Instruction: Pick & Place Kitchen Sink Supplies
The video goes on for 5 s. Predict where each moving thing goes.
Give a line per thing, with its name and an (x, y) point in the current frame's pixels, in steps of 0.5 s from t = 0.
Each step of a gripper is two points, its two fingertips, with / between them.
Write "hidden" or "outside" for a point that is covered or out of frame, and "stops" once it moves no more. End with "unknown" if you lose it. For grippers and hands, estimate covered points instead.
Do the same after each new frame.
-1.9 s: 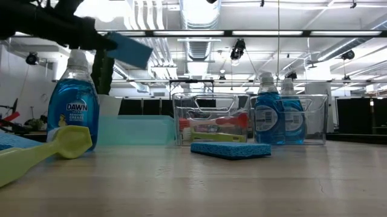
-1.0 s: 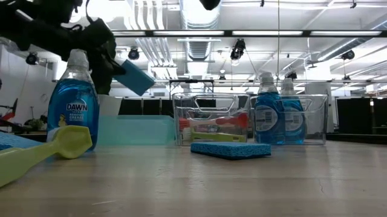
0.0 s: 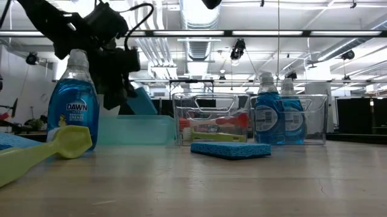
blue sponge: (141, 104) (140, 111) (140, 118) (140, 125) (137, 133) (134, 140) stops
robot's left gripper: (135, 92)/(135, 92) (137, 103)/(137, 104) (142, 104)/(142, 108) (140, 110)/(139, 115) (142, 103)/(141, 112) (140, 94)/(140, 102) (144, 78)/(146, 81) (144, 21)/(137, 7) outside stops
robot's right gripper: outside outside outside outside outside outside (194, 12)/(193, 20) (217, 62)/(215, 65) (250, 114)/(242, 114) (259, 134)/(249, 129) (254, 164)/(245, 156)

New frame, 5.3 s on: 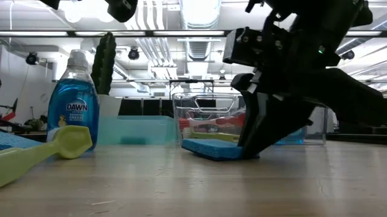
blue sponge: (220, 149) (195, 87) (160, 6) hidden hidden hidden hidden hidden hidden hidden (142, 26)
robot's left gripper: outside outside outside outside outside outside outside outside outside outside (123, 35)/(123, 36)
robot's right gripper: (243, 158)/(240, 154) (218, 80)/(218, 80) outside outside outside outside outside outside outside outside outside

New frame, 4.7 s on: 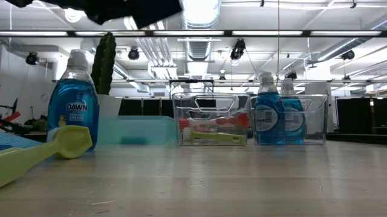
blue sponge: (154, 7) (133, 43) (139, 73) (143, 97) (140, 113) (139, 128) (139, 133) (140, 137) stops
robot's left gripper: (139, 13)/(139, 12) (123, 42)/(123, 42) (130, 69)/(131, 70) (132, 92)/(133, 93) (130, 106)/(131, 107) (132, 111)/(134, 113) (134, 95)/(139, 96) (135, 53)/(133, 46) (103, 3)/outside outside outside
robot's right gripper: outside outside outside outside outside outside outside/(203, 7) (204, 2)/(204, 8) outside/(204, 8) (204, 0)/(204, 7) (201, 4)/(201, 12)

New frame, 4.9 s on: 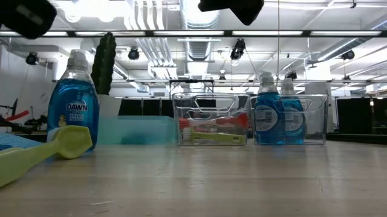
blue sponge: (11, 144) (11, 144) (11, 144) (15, 140) (23, 114) (47, 31) hidden (132, 43) (135, 66) (139, 105) (137, 117)
robot's left gripper: outside outside outside outside outside outside outside (136, 12)/(136, 12) (143, 71)/(143, 71) (149, 102)/(149, 102) (148, 116)/(149, 116)
robot's right gripper: (201, 1)/(201, 8) (202, 5)/(202, 14) (202, 5)/(202, 12) outside/(199, 8) outside/(199, 9) (199, 2)/(199, 8) (199, 3)/(199, 12) (196, 3)/(196, 10) (199, 5)/(199, 13) outside/(196, 8) outside

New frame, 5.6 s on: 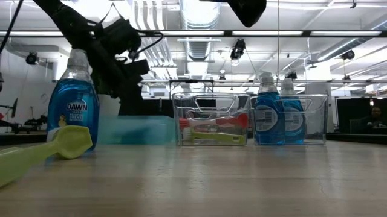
blue sponge: hidden hidden hidden hidden hidden hidden hidden (1, 140) (2, 130) hidden hidden
robot's left gripper: (145, 112)/(148, 112) (140, 73)/(141, 70) (114, 25)/(105, 16) outside outside outside outside outside outside outside outside

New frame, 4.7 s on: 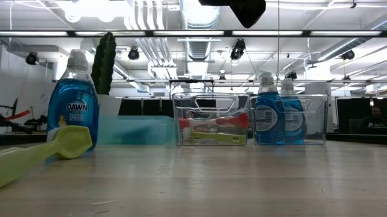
blue sponge: hidden hidden hidden (147, 43) (148, 82) (152, 96) (153, 120) (153, 131) stops
robot's left gripper: outside outside outside (149, 38)/(149, 38) (151, 78)/(151, 78) (154, 88)/(154, 88) (156, 113)/(156, 113) (156, 105)/(157, 106) (154, 81)/(155, 80) (139, 18)/(132, 11) outside
robot's right gripper: outside/(200, 1) outside/(202, 8) (203, 5)/(202, 12) (203, 3)/(202, 11) (203, 1)/(202, 11) (203, 2)/(202, 10) (204, 0)/(203, 11) (204, 2)/(203, 10) (205, 4)/(204, 14) (204, 8)/(203, 17) (203, 9)/(203, 17)

